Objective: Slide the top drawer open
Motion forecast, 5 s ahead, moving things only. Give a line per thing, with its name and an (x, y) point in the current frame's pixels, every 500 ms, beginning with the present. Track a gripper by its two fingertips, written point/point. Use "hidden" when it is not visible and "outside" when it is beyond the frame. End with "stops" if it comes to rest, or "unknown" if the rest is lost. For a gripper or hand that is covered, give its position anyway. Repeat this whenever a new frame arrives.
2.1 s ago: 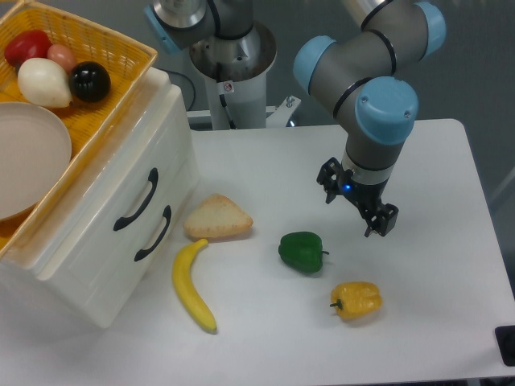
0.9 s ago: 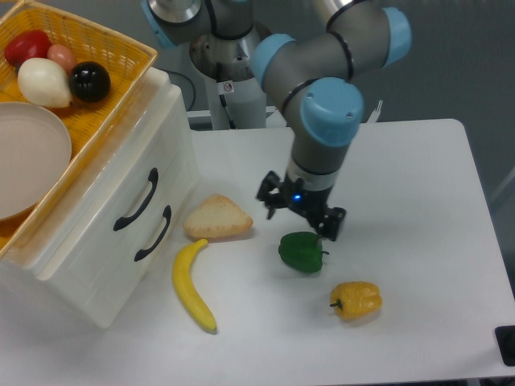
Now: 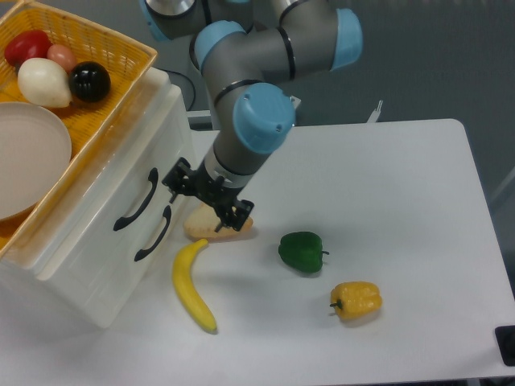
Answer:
white top drawer with black handle: (84, 180) (84, 180) (84, 180) (84, 180) (84, 180) (84, 180) (84, 180) (85, 181) (88, 182) (94, 185) (100, 187)
gripper: (213, 227)/(171, 200) (199, 218)/(158, 190) (191, 224)/(149, 195) (189, 226)/(148, 197) (183, 226)/(142, 197) (182, 227)/(141, 199) (178, 228)/(137, 199) (178, 231)/(138, 202) (183, 240)/(143, 211) (189, 241)/(151, 211) (197, 241)/(158, 211)

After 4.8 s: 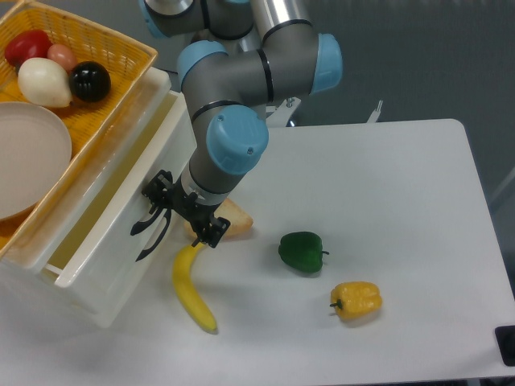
white top drawer with black handle: (98, 186) (105, 188) (110, 191) (113, 192) (117, 195) (120, 196) (125, 199) (133, 202) (140, 205) (145, 208) (152, 211)
gripper: (193, 241)/(155, 211) (202, 242)/(163, 213) (209, 244)/(169, 215) (210, 246)/(170, 217) (217, 247)/(177, 219) (221, 249)/(181, 221) (226, 252)/(185, 224) (235, 254)/(194, 226) (242, 258)/(201, 230) (248, 262)/(207, 234) (257, 263)/(215, 235)

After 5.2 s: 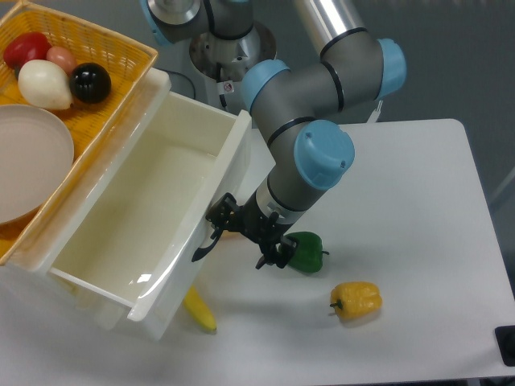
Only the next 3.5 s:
gripper: (257, 263)/(216, 236) (259, 264)/(218, 236) (253, 265)/(212, 237) (260, 264)/(219, 237) (270, 262)/(227, 235) (310, 273)/(265, 247) (357, 266)/(318, 235) (396, 272)/(367, 234)

